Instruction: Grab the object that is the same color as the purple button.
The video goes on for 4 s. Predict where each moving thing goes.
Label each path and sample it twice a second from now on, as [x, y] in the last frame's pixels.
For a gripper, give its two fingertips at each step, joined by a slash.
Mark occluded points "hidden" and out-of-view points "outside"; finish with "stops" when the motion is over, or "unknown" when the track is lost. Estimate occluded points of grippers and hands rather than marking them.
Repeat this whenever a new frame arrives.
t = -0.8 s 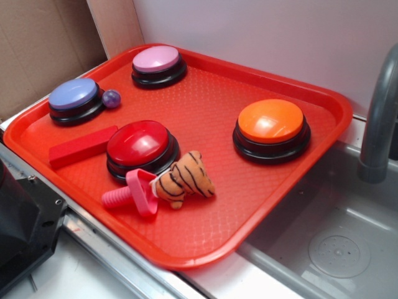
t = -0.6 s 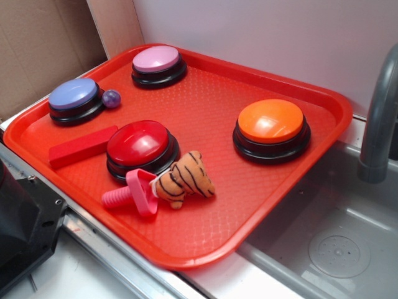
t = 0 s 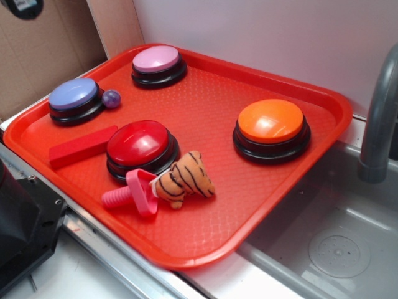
robot's right gripper: outside/[37, 15] [61, 22]/[63, 44] [100, 50]/[92, 73] [122, 69]/[110, 93] [121, 90]/[109, 112] [124, 98]/[113, 119] [126, 101]/[119, 116] [118, 79]/[120, 91] [130, 55]/[141, 64]

